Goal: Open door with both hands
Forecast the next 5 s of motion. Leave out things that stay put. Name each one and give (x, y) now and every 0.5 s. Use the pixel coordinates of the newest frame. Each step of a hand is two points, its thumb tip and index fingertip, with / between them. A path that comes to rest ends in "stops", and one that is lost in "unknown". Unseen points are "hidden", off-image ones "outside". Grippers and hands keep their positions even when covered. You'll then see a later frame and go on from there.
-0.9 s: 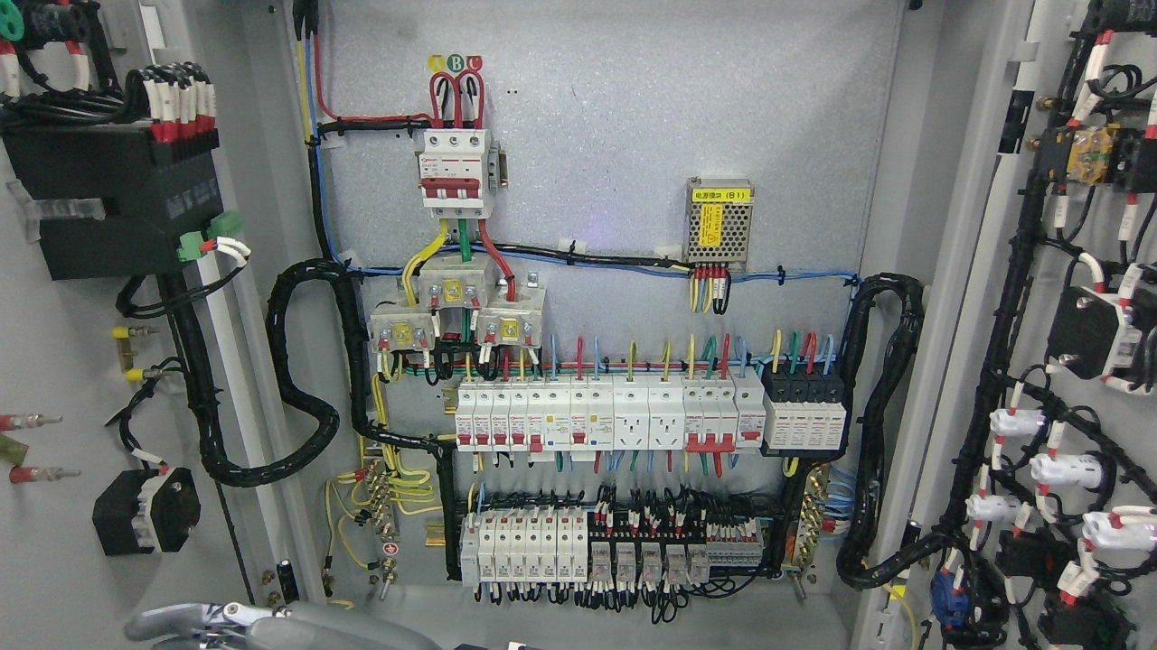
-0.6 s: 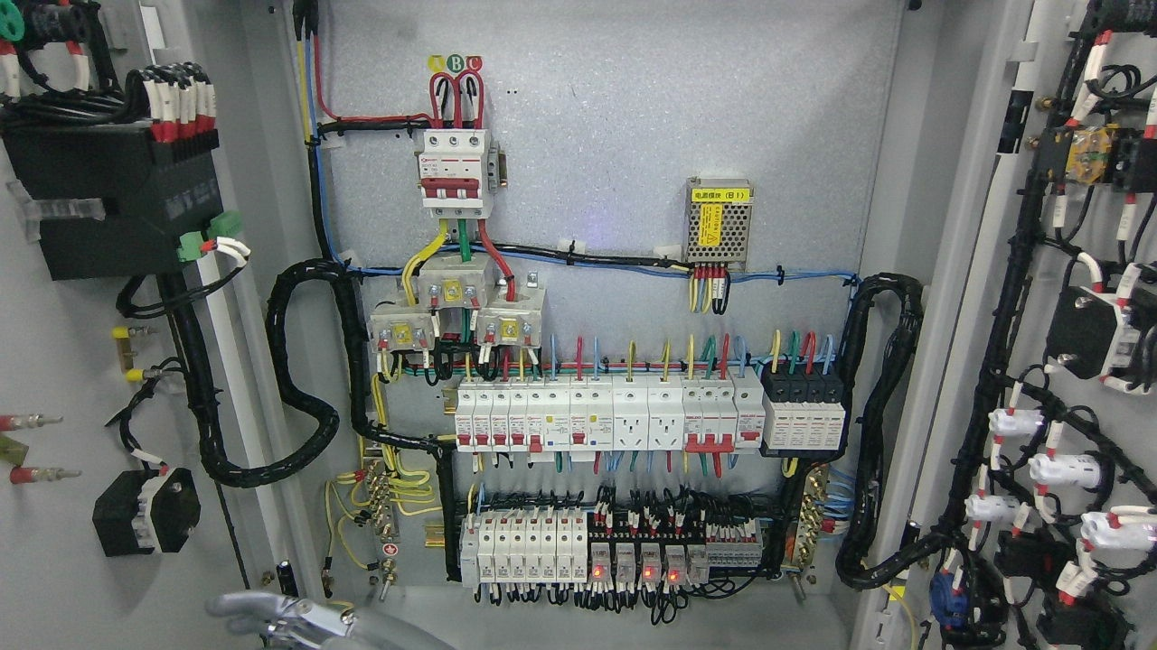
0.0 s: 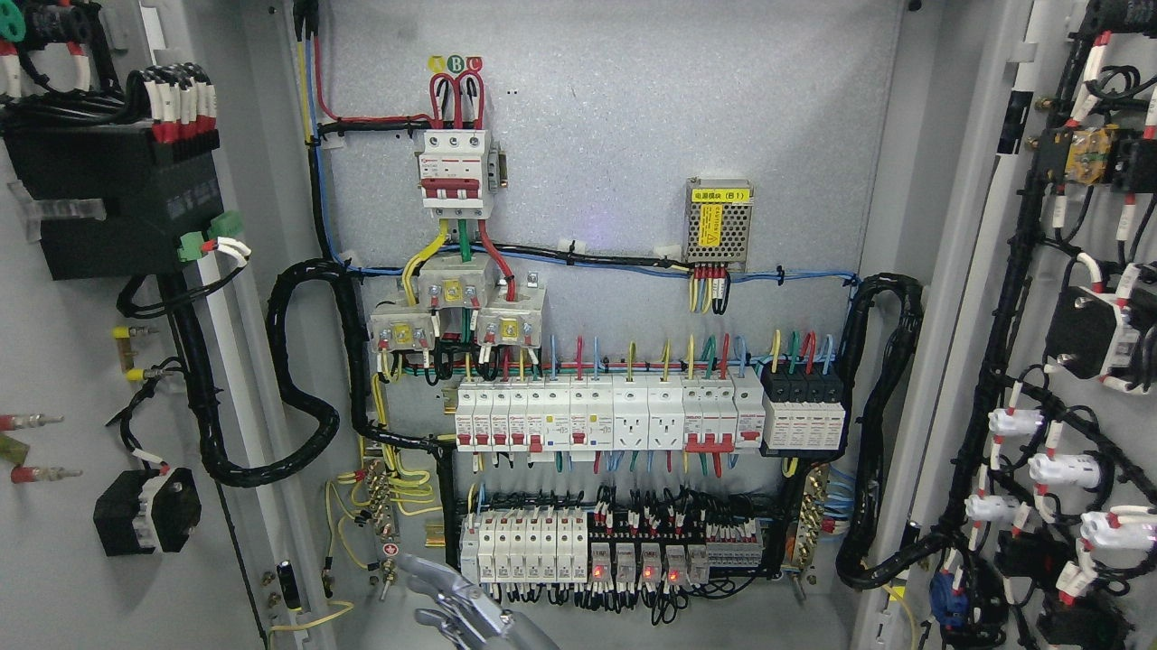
left robot hand: (418, 616)/(398, 563) (567, 636)/(564, 612) outside outside outside outside outside outside outside outside outside

